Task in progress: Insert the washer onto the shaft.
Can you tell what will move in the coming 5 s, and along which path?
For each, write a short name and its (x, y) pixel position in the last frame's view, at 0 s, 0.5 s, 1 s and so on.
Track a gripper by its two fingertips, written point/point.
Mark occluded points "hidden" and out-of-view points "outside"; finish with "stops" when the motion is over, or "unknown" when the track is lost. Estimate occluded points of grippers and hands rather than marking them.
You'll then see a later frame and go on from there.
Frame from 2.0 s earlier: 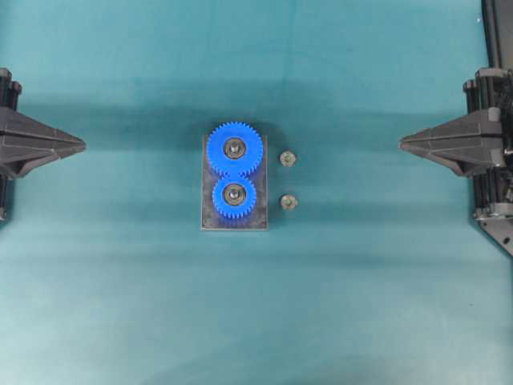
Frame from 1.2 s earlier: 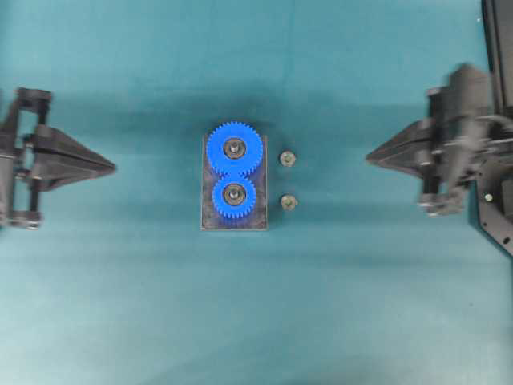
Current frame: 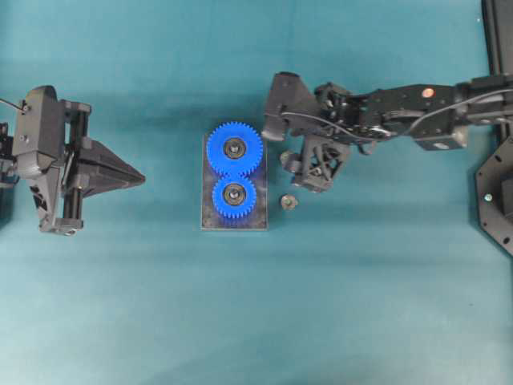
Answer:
robot's right gripper: (285, 170)/(295, 132) (281, 172)/(290, 136) (282, 173)/(290, 140) (281, 170)/(283, 157) (285, 174)/(288, 161) (251, 154)/(254, 139) (230, 157)/(232, 142) (227, 153)/(228, 138) (229, 154)/(230, 139) (224, 156)/(231, 111) (278, 194)/(284, 149)

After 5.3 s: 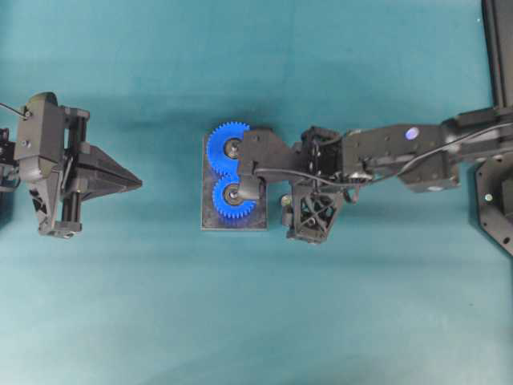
small metal washer: (289, 202) (289, 202) hidden hidden hidden hidden hidden hidden hidden hidden (234, 194)
robot's right gripper: (287, 221)/(293, 181) (287, 221)/(293, 183) (285, 216)/(291, 186) (287, 210)/(290, 194) (283, 201)/(285, 185) (238, 197)/(239, 180) (231, 200)/(232, 184) (234, 202)/(235, 186) (234, 208)/(236, 174) (244, 202)/(247, 160) (273, 187)/(273, 165)

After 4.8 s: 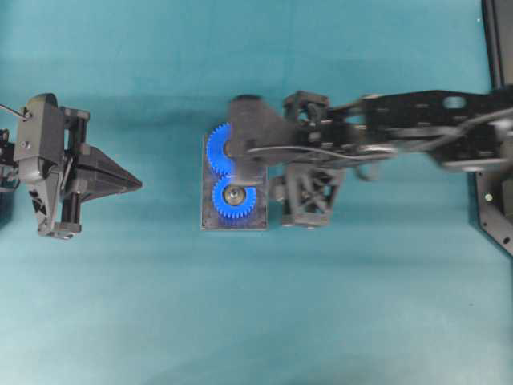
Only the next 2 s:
robot's right gripper: (267, 194)/(268, 162) (283, 188)/(283, 184) (291, 188)/(291, 187) (304, 183)/(305, 182) (311, 174)/(311, 174)

